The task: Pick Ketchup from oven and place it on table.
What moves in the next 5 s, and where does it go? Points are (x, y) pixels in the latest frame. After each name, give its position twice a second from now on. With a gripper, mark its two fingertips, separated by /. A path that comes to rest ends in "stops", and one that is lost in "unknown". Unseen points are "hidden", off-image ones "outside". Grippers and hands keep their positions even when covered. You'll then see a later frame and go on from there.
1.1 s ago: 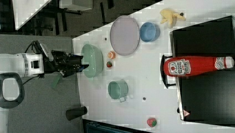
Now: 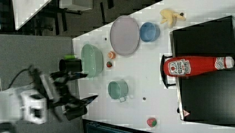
red plush ketchup bottle: (195, 65) (195, 65) (194, 65) (187, 62) (151, 59) (115, 55) (113, 60) (124, 69) (133, 73) (138, 74) (143, 75)
black robot gripper: (88, 75)/(98, 96) (145, 68)/(151, 93) (188, 61)/(191, 88) (184, 53)/(186, 77) (148, 50)/(153, 71) (112, 47)/(121, 66) (110, 54)/(118, 70) (122, 64)/(128, 76) (121, 67)/(127, 78) (109, 63)/(116, 75) (97, 60)/(105, 73)

